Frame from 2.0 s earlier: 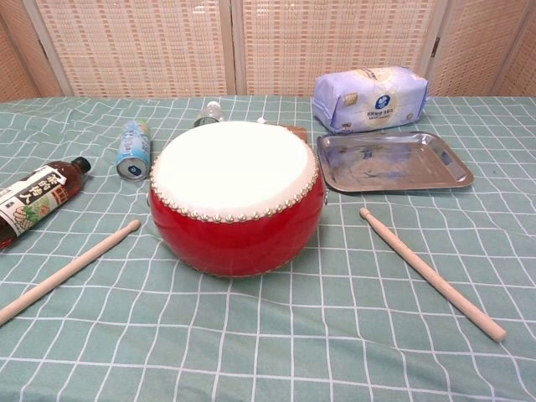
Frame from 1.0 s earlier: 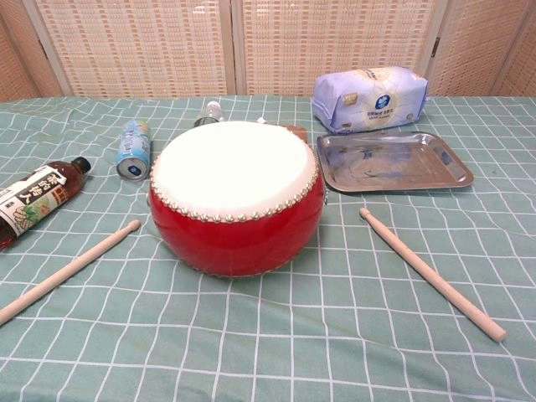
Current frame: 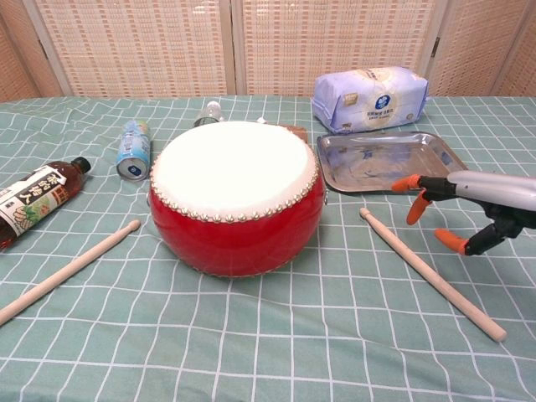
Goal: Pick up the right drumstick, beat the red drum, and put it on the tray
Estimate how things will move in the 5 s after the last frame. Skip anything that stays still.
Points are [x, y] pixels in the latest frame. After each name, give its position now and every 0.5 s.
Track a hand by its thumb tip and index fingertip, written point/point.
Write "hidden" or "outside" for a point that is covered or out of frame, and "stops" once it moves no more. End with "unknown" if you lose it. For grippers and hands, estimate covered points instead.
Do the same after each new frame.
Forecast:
wooden drumstick: [433, 275] [430, 274] [421, 273] [422, 271] [424, 266] [433, 246] [434, 235] [433, 237] [433, 237] [427, 227] [405, 202]
robot hand with orange fingertips: [436, 232]/[410, 222] [417, 244]/[393, 233] [402, 257]/[371, 227] [437, 300]/[386, 208] [453, 294]/[407, 205] [472, 262]/[433, 181] [440, 241]/[413, 183] [400, 233]/[386, 208] [390, 236]/[381, 217] [383, 234]/[376, 224] [379, 196]/[374, 179]

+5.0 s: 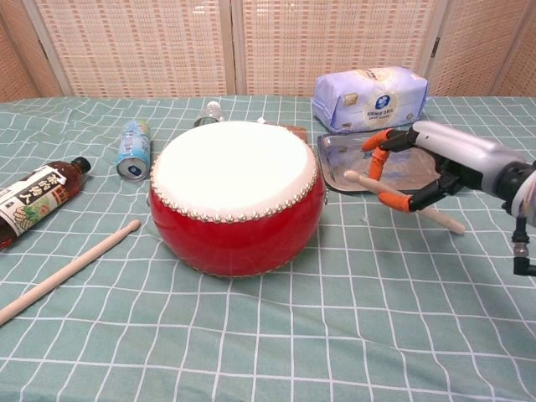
wooden drumstick: [405, 202] [391, 177] [407, 169] [411, 173] [418, 178] [430, 185] [423, 184] [418, 185] [410, 186] [390, 193] [384, 183]
robot hand with orange fingertips: [379, 196]/[374, 179] [389, 149]/[379, 135] [413, 132]/[403, 122] [421, 135]/[410, 124] [422, 143]/[406, 131] [411, 165]/[393, 148] [392, 207]/[394, 194] [379, 238]/[410, 226] [367, 253]/[422, 236] [355, 235]/[412, 234] [361, 222]/[415, 224]

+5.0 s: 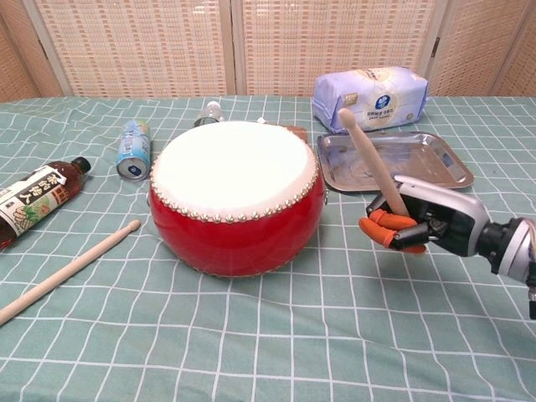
wooden drumstick: [384, 183] [378, 130] [351, 103] [331, 111] [322, 97] [329, 104] [329, 74] [333, 117] [330, 54] [332, 122] [331, 65]
robot hand with orange fingertips: [361, 222]/[415, 224] [377, 163]/[424, 155] [364, 123]/[396, 111] [345, 122]/[371, 114] [333, 111]/[363, 100] [341, 116]/[370, 108] [334, 94]/[367, 86] [344, 124]/[371, 117] [328, 82]/[366, 76] [343, 130]/[369, 124] [332, 89]/[367, 84]

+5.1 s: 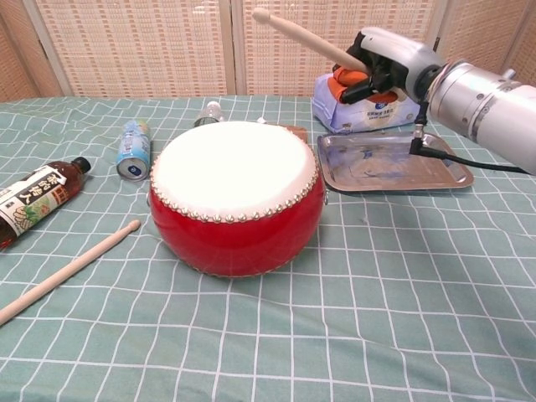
wooden drumstick: [331, 54] [330, 111] [328, 85] [329, 101] [331, 100] [332, 92] [351, 118] [391, 97] [388, 137] [379, 150] [377, 142]
robot hand with orange fingertips: [329, 80]/[367, 76] [340, 120]/[368, 116] [335, 102]/[368, 99] [335, 116]/[366, 112] [339, 112]/[368, 109] [336, 110]/[368, 107] [360, 129]/[386, 125] [394, 115]/[422, 112] [398, 148]/[409, 135] [405, 154]/[397, 104] outside

